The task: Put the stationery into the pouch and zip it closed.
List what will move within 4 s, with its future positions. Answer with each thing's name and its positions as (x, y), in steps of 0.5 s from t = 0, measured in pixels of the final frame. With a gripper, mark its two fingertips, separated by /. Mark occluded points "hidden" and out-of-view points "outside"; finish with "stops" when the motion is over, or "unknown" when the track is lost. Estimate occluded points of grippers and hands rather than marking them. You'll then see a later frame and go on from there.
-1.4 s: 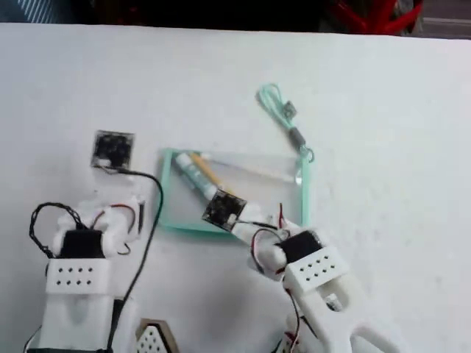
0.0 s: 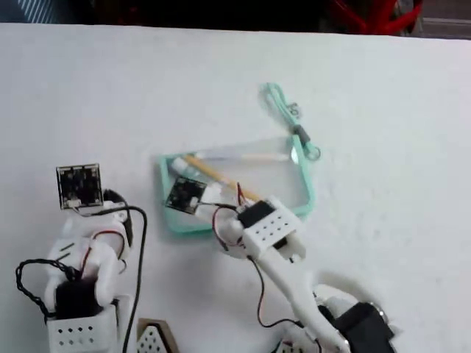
clear pouch with mint trim: (235, 185) (235, 171) (234, 165) stops
left gripper: (105, 191)/(110, 191) (105, 191)/(110, 191) (99, 175)/(104, 175) (63, 137)/(68, 137) (68, 166)/(72, 166) (99, 192)/(103, 192) (112, 231)/(117, 231) (110, 241)/(114, 241) (110, 241)/(114, 241)
right gripper: (220, 227)/(224, 224) (215, 205)/(219, 203) (244, 172)/(249, 170) (332, 163)/(338, 162) (334, 193)/(340, 192) (309, 213)/(315, 211) (290, 238)/(294, 236) (291, 252)/(296, 249) (291, 252)/(296, 249)

